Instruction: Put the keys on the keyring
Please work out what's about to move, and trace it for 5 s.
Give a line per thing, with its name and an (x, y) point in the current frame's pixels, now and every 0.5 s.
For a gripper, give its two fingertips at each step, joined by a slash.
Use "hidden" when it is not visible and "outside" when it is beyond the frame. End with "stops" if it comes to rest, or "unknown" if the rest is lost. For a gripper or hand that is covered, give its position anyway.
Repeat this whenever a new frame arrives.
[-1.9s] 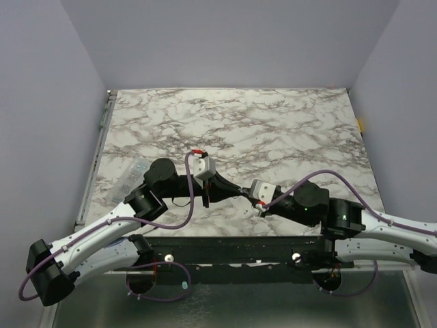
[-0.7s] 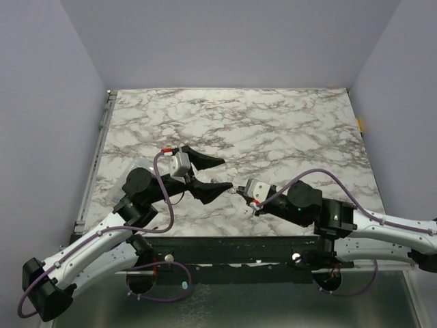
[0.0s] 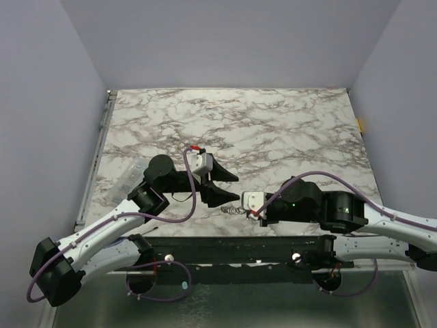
metal keyring holder with wire rings: (235, 210) (236, 210) (237, 207) (238, 201) (238, 187) (235, 181) (233, 184) (236, 200) (239, 214) stops
robot's left gripper: (239, 180)/(240, 197) (243, 187)/(242, 205) (245, 200)/(244, 202) (245, 196)/(245, 196) (242, 179)/(242, 179) (238, 171)/(238, 171) (234, 162)/(237, 171) (233, 171)/(235, 194) (242, 190)/(240, 207) (245, 197)/(243, 208) (246, 199)/(245, 209)
robot's right gripper: (245, 208)/(245, 207) (245, 207)/(245, 205) (245, 204)/(245, 203) (245, 198)/(245, 196) (241, 184)/(241, 183) (238, 178)/(238, 177) (238, 177)/(238, 176) (245, 198)/(245, 197) (248, 211)/(248, 210) stops

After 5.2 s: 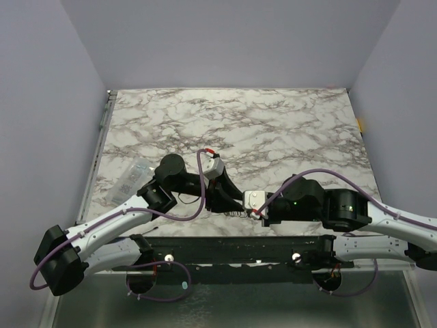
metal keyring holder with wire rings: (238, 214) (238, 208) (239, 200) (236, 196) (237, 199) (238, 200) (238, 202) (238, 202) (238, 194) (237, 191) (236, 198)
robot's left gripper: (247, 200)/(245, 209) (246, 203)/(246, 203) (245, 191)/(245, 191) (236, 169)/(236, 169) (234, 166)/(236, 179) (241, 182)/(240, 199) (245, 191)/(243, 202) (245, 197)/(245, 197) (243, 186)/(243, 186) (231, 156)/(231, 156) (224, 155)/(226, 164)
robot's right gripper: (247, 209)/(247, 208) (247, 205)/(247, 204) (247, 197)/(247, 196) (247, 195)/(248, 194) (248, 198)/(248, 197) (246, 199)/(246, 198) (245, 198)/(245, 197) (246, 199)/(246, 198) (245, 192)/(245, 191) (247, 193)/(248, 192) (248, 196)/(248, 195)

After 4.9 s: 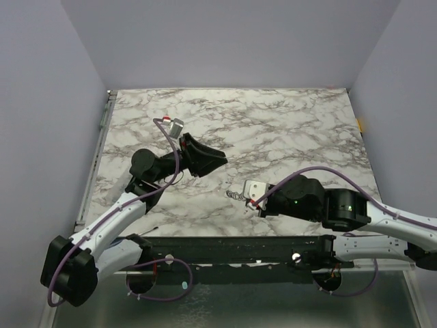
metal keyring holder with wire rings: (237, 196) (234, 206) (234, 208) (234, 208) (234, 206) (238, 193) (234, 186) (236, 190) (238, 209) (239, 215) (239, 215)
robot's left gripper: (225, 153)/(227, 158) (237, 180)/(234, 195) (241, 192)/(238, 202) (243, 196)/(241, 202) (242, 200)/(242, 200) (243, 185)/(243, 185) (235, 169)/(235, 169) (227, 147)/(231, 152) (241, 178)/(241, 196) (249, 195)/(246, 212) (249, 203)/(247, 211)
robot's right gripper: (248, 195)/(248, 194) (244, 204)/(244, 203) (243, 206)/(243, 204) (243, 205)/(243, 204) (244, 204)/(244, 203) (245, 192)/(246, 191) (245, 187)/(245, 186) (246, 191)/(246, 190) (250, 208)/(250, 207) stops

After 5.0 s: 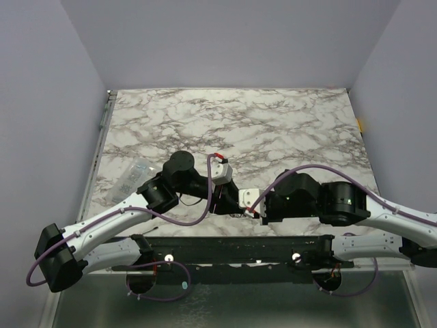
metal keyring holder with wire rings: (239, 215) (239, 210) (243, 193) (240, 182) (240, 182) (244, 207) (243, 224) (243, 224) (242, 223) (244, 205) (239, 184)
robot's left gripper: (248, 203)/(247, 211) (249, 205)/(249, 205) (247, 184)/(247, 184) (240, 172)/(240, 172) (212, 156)/(218, 157) (226, 171)/(232, 195) (247, 197)/(242, 216) (249, 207)/(244, 222) (250, 217)/(250, 217) (249, 198)/(249, 198) (244, 175)/(244, 175)
robot's right gripper: (249, 211)/(249, 210) (251, 206)/(251, 205) (250, 188)/(251, 187) (246, 179)/(246, 178) (249, 182)/(249, 181) (254, 206)/(254, 205) (252, 221)/(252, 219) (252, 220)/(252, 219) (251, 219)/(251, 218) (251, 202)/(251, 201) (255, 202)/(256, 193)

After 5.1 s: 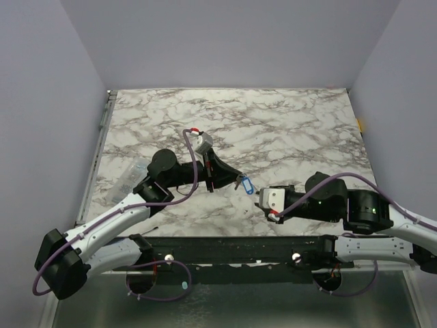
metal keyring holder with wire rings: (238, 182) (240, 180) (220, 164) (211, 161) (211, 168) (212, 171) (211, 180) (214, 180) (223, 178) (223, 178) (221, 183)
key with blue tag: (247, 184) (241, 175) (225, 156) hidden hidden hidden hidden hidden hidden hidden hidden
robot's left gripper: (243, 174)/(243, 174) (238, 165)/(238, 165) (220, 151)/(220, 151) (215, 150)/(215, 150) (212, 151)/(212, 151) (214, 156)/(214, 156) (214, 165)/(214, 165) (210, 162)/(210, 162) (210, 155)/(216, 167) (222, 163)/(228, 181) (227, 169)/(230, 180)
robot's right gripper: (255, 203)/(255, 193) (250, 182)/(258, 164) (216, 174)/(233, 158) (214, 157)/(223, 150) (217, 155)/(217, 155) (224, 157)/(224, 157) (227, 167)/(227, 167) (224, 177)/(224, 177) (229, 176)/(229, 176) (231, 173)/(231, 173) (231, 169)/(231, 169)

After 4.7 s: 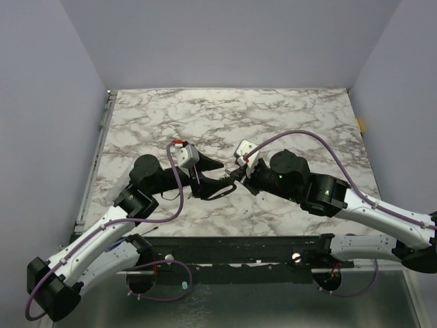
metal keyring holder with wire rings: (219, 189) (222, 180) (226, 171) (229, 176) (232, 180) (232, 178) (230, 178) (231, 186) (231, 196) (228, 201) (226, 205)
key with blue tag: hidden hidden hidden hidden hidden hidden (232, 167) (233, 178) (234, 192) (228, 189) (224, 193)
robot's left gripper: (224, 165)/(230, 182) (231, 169)/(234, 177) (230, 164)/(234, 175) (225, 163)/(230, 178) (230, 161)/(233, 172) (231, 164)/(231, 166) (229, 165)/(229, 165) (227, 176)/(227, 176) (224, 193)/(224, 193) (221, 196)/(221, 196) (218, 199)/(218, 199)
robot's right gripper: (232, 173)/(232, 173) (231, 168)/(231, 168) (231, 168)/(231, 168) (234, 168)/(234, 168) (234, 168)/(234, 168) (234, 168)/(234, 168) (238, 163)/(238, 163) (240, 174)/(240, 174) (240, 194)/(240, 194) (240, 182)/(240, 182) (238, 192)/(238, 192)

